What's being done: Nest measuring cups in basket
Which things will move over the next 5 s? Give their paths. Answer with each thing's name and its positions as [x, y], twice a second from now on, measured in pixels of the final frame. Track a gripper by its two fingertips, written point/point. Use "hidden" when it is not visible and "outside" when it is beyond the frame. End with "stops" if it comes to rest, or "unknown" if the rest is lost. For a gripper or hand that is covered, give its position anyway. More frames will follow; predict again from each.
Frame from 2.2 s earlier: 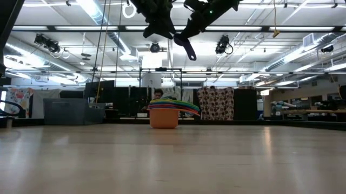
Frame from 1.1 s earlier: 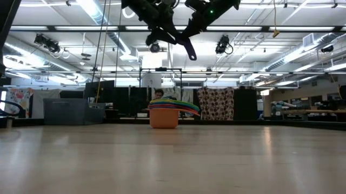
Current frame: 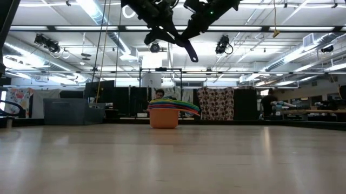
small purple measuring cup: [185, 46] [187, 50] [184, 50] [179, 50] [174, 54] [169, 64] [166, 75] [163, 87] [161, 99] [158, 101] [155, 102]
large orange measuring cup: [165, 118] [165, 118] [165, 118] [165, 118] [165, 118] [165, 118] [165, 118] [165, 118] [165, 118] [161, 118] [157, 118]
pink measuring cup: [169, 110] [169, 110] [169, 110] [169, 110] [169, 110] [169, 110] [169, 110] [169, 110] [169, 110] [164, 110] [160, 110]
blue measuring cup: [169, 108] [169, 108] [169, 108] [169, 108] [169, 108] [169, 108] [169, 108] [169, 108] [169, 108] [165, 108] [161, 107]
yellow measuring cup: [170, 105] [170, 105] [170, 105] [170, 105] [170, 105] [170, 105] [170, 105] [170, 105] [170, 105] [165, 104] [161, 104]
green measuring cup: [171, 102] [171, 102] [171, 102] [171, 102] [171, 102] [171, 102] [171, 102] [171, 102] [171, 102] [167, 102] [163, 102]
robot's left gripper: [176, 43]/[180, 38] [180, 48]/[182, 45] [180, 49]/[182, 46] [178, 50]/[178, 49] [161, 58]/[161, 58] [164, 72]/[164, 72] [156, 79]/[156, 79] [161, 96]/[162, 96] [153, 99]/[153, 99] [152, 104]/[154, 103] [145, 103]/[148, 102]
robot's right gripper: [177, 40]/[177, 40] [178, 42]/[178, 42] [180, 45]/[180, 45] [178, 39]/[177, 38] [192, 41]/[192, 38] [199, 40]/[200, 37] [202, 43]/[202, 40] stops

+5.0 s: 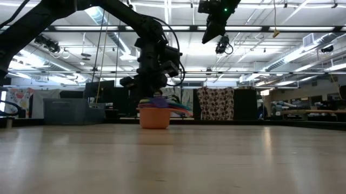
small purple measuring cup: [155, 102] [152, 102] [149, 102] [147, 102] [145, 101] [141, 98] stops
robot's left gripper: [145, 103]/[148, 102] [142, 103]/[144, 102] [144, 103]/[145, 102] [136, 99]/[137, 98] [144, 88]/[146, 87] [138, 78]/[140, 77] [133, 73]/[135, 72] [125, 33]/[128, 32] [83, 71]/[85, 71] [99, 94]/[100, 95] [106, 95]/[107, 95]
robot's right gripper: [203, 43]/[203, 41] [202, 43]/[202, 41] [202, 43]/[202, 41] [202, 43]/[202, 41] [200, 43]/[200, 41] [199, 46]/[199, 45] [204, 64]/[203, 64] [200, 60]/[199, 61] [189, 51]/[189, 51] [184, 72]/[184, 72] [171, 94]/[171, 94]

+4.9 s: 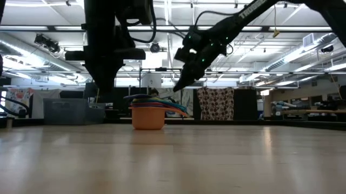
small purple measuring cup: [141, 98] [141, 98] [141, 98] [141, 98] [142, 98] [147, 98] [153, 100] [153, 100] [155, 98] [155, 101] [155, 101]
large orange measuring cup: [150, 118] [150, 118] [150, 118] [150, 118] [149, 118] [147, 118] [147, 118] [147, 118] [145, 116] stops
robot's left gripper: [106, 95]/[107, 95] [109, 102]/[109, 102] [115, 105]/[115, 105] [120, 105]/[120, 105] [125, 105]/[125, 105] [139, 102]/[140, 102] [140, 103]/[140, 103] [140, 103]/[140, 103] [152, 98]/[152, 98] [143, 102]/[143, 102] [121, 88]/[121, 88]
robot's right gripper: [173, 89]/[173, 89] [169, 94]/[169, 94] [164, 101]/[164, 101] [162, 105]/[162, 105] [164, 109]/[164, 109] [163, 109]/[163, 109] [164, 110]/[164, 110] [163, 110]/[163, 110] [161, 108]/[161, 108] [161, 108]/[161, 108] [165, 110]/[165, 110]

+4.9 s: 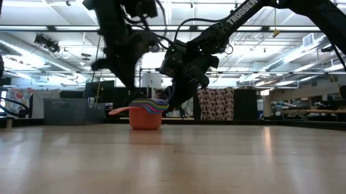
robot's left gripper: [133, 91]/[133, 91] [114, 95]/[114, 95] [117, 107]/[117, 107] [122, 107]/[122, 107] [115, 113]/[115, 113] [132, 118]/[132, 118] [142, 116]/[143, 116] [151, 114]/[151, 114] [144, 115]/[144, 115] [137, 114]/[137, 114] [134, 87]/[134, 87]
robot's right gripper: [165, 110]/[165, 110] [164, 109]/[164, 109] [164, 109]/[164, 109] [164, 109]/[164, 109] [164, 109]/[164, 109] [163, 109]/[163, 109] [163, 109]/[163, 109] [163, 106]/[163, 106] [163, 108]/[163, 108] [164, 112]/[164, 112] [179, 119]/[179, 119]

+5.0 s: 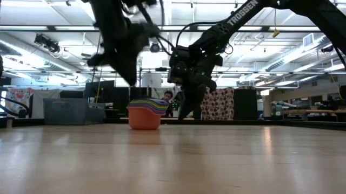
robot's left gripper: [134, 87]/[134, 87] [95, 58]/[95, 58] [77, 56]/[77, 56] [76, 56]/[76, 56] [77, 56]/[77, 56] [81, 55]/[81, 55] [82, 55]/[82, 55] [90, 52]/[91, 52] [94, 53]/[94, 53] [98, 53]/[98, 53] [105, 51]/[106, 51]
robot's right gripper: [179, 119]/[179, 119] [200, 96]/[200, 96] [206, 71]/[206, 71] [206, 71]/[205, 72] [214, 71]/[214, 71] [218, 70]/[218, 71] [217, 70]/[217, 71] [197, 64]/[197, 65] [169, 41]/[169, 41] [160, 16]/[160, 16] [159, 15]/[160, 15]

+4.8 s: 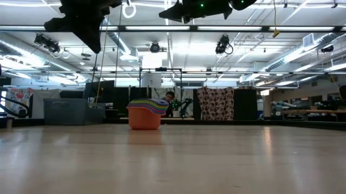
robot's left gripper: [99, 53]/[99, 53] [111, 49]/[111, 48] [103, 53]/[120, 45] [107, 73]/[132, 59] [110, 87]/[134, 69] [113, 100]/[136, 81] [119, 105]/[140, 86] [127, 113]/[148, 94] [126, 114]/[147, 95] [126, 115]/[147, 97] [126, 118]/[148, 101]

